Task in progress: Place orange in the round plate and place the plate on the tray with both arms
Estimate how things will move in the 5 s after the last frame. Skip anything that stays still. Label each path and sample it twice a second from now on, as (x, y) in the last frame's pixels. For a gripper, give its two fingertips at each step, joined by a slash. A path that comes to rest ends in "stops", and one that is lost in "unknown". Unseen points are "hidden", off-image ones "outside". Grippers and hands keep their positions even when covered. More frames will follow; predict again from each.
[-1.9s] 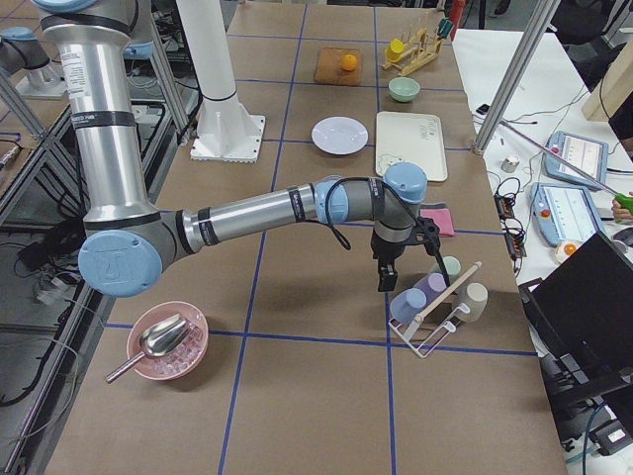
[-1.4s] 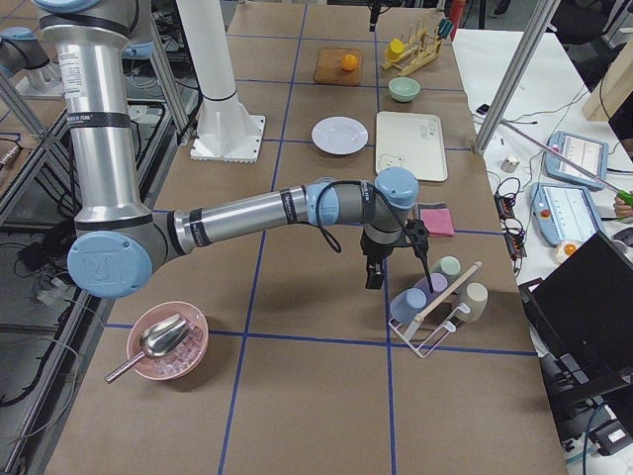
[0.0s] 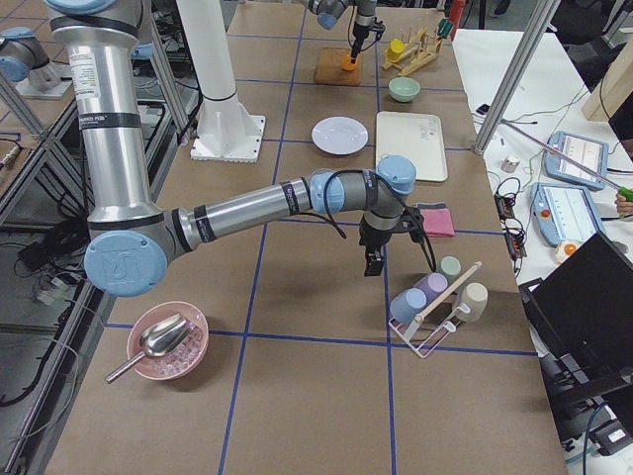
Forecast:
orange: (349, 62) (349, 63) (350, 63) (351, 64) (361, 66) (358, 82) (348, 102) (338, 121) (333, 131) stops
robot's left gripper: (358, 54)/(353, 64) (351, 58)/(345, 69) (350, 58)/(344, 68) (351, 60)/(346, 68) (360, 63)/(354, 72) (356, 80)/(351, 88) (348, 108)/(343, 117) (336, 125)/(331, 135) (340, 118)/(334, 130) (359, 96)/(353, 105) (369, 80)/(363, 89)
robot's right gripper: (363, 246)/(368, 274) (363, 245)/(368, 274) (363, 245)/(368, 273) (363, 245)/(368, 273) (363, 244)/(367, 272) (364, 239)/(368, 267) (363, 232)/(368, 260) (361, 209)/(366, 238) (363, 176)/(369, 203) (365, 153)/(371, 180) (367, 133)/(371, 160)

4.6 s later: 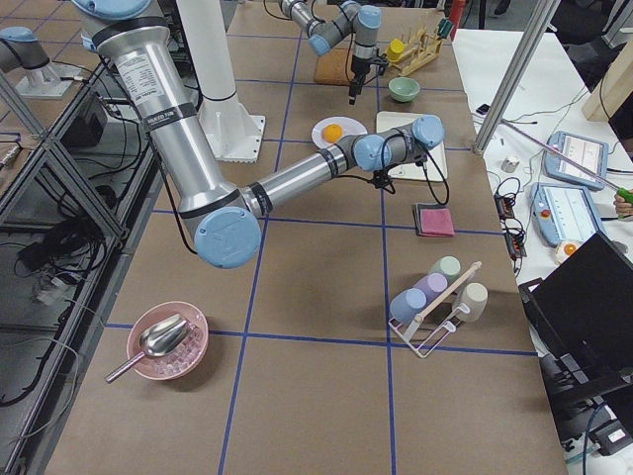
robot's left gripper: (362, 91)/(356, 100) (370, 79)/(363, 87) (369, 73)/(362, 82) (366, 71)/(359, 79) (364, 70)/(357, 78) (361, 69)/(354, 77) stops
robot's right gripper: (365, 150)/(370, 177) (367, 131)/(371, 158) (371, 124)/(374, 150) (370, 130)/(374, 156) (347, 139)/(353, 163) (340, 140)/(345, 163) (350, 132)/(351, 157) (355, 160)/(357, 184) (358, 151)/(360, 176) (359, 125)/(359, 150) (351, 112)/(350, 139)

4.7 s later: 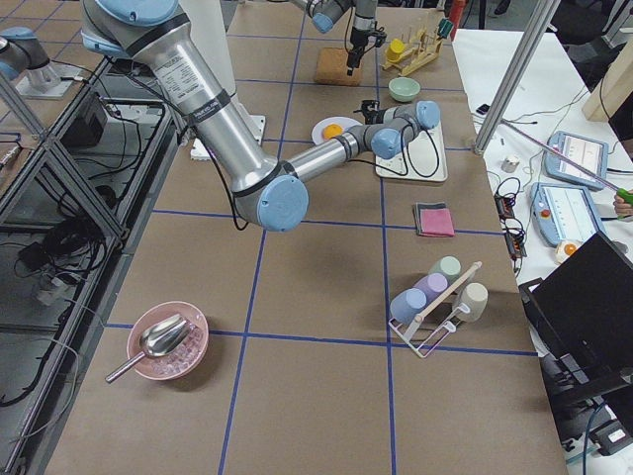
robot's left gripper: (358, 68)/(351, 76) (362, 63)/(355, 70) (379, 30)/(372, 38) (383, 16)/(376, 25) (381, 17)/(375, 26) (381, 16)/(374, 25) (381, 15)/(374, 24) stops
robot's right gripper: (356, 115)/(355, 141) (350, 117)/(348, 143) (341, 129)/(340, 155) (325, 159)/(324, 184) (326, 149)/(327, 175) (337, 149)/(336, 175) (348, 161)/(348, 187) (354, 187)/(354, 214) (357, 186)/(356, 213) (363, 195)/(360, 222) (380, 213)/(376, 242)

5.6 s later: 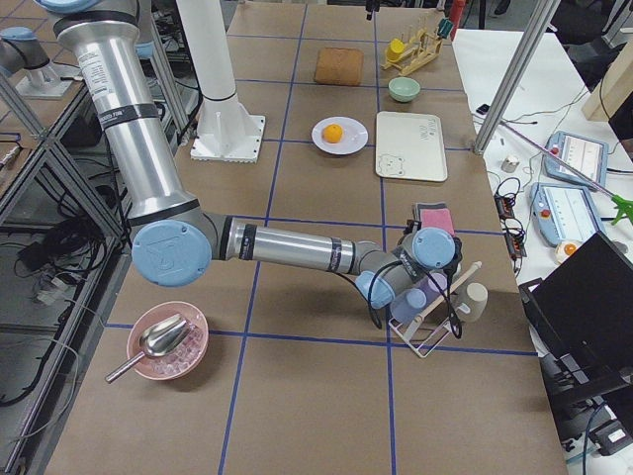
robot's right gripper: (408, 236)/(402, 267) (396, 240)/(394, 273) (373, 240)/(376, 272) (370, 236)/(376, 269) (376, 256)/(386, 291) (382, 265)/(391, 300) (374, 294)/(385, 331) (355, 323)/(358, 364) (359, 329)/(362, 371) (371, 308)/(370, 348) (398, 252)/(395, 284)

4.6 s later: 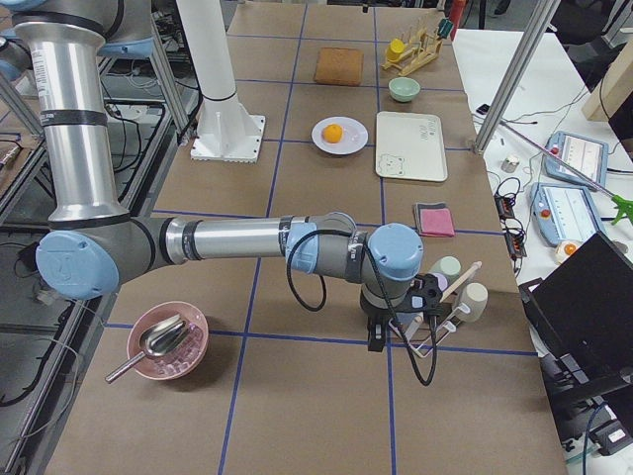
robot's right gripper: (375, 299)/(374, 337) (400, 242)/(396, 273) (393, 188)/(388, 215) (372, 141)/(366, 165) (345, 127)/(339, 150) (336, 129)/(330, 152) (334, 140)/(327, 162) (335, 139)/(329, 160) (336, 138)/(331, 154) (335, 145)/(334, 149) (336, 140)/(335, 143)

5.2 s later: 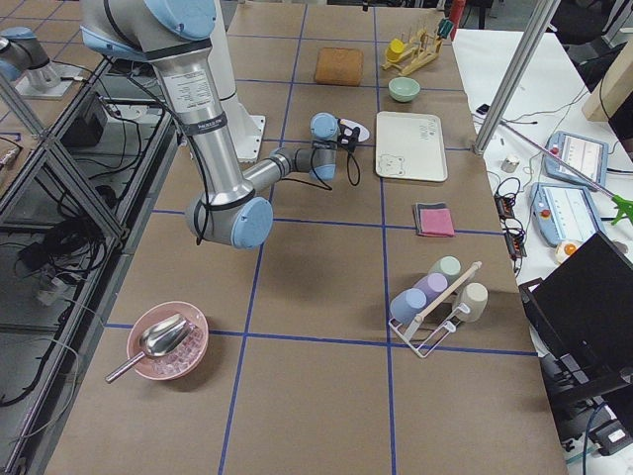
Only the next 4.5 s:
orange: hidden (347, 122) (366, 125) (400, 130) (422, 130) (430, 125) (415, 128) (405, 130) stops
round white plate: (341, 132) (347, 128) (366, 129) (397, 134) (417, 132) (427, 127) (413, 131) (405, 133) stops
robot's left gripper: (375, 2)/(367, 11) (375, 2)/(367, 10) (375, 2)/(367, 10) (374, 1)/(366, 9) (374, 1)/(366, 9) (374, 0)/(366, 9) (374, 0)/(366, 9) outside/(367, 7) outside/(374, 3) outside/(381, 7)
robot's right gripper: (337, 135)/(337, 137) (342, 125)/(342, 126) (356, 122)/(356, 123) (393, 130)/(393, 131) (422, 133)/(422, 134) (411, 123)/(411, 124) (400, 120)/(393, 132) (396, 115)/(384, 138) (384, 168)/(383, 194) (367, 256)/(379, 283)

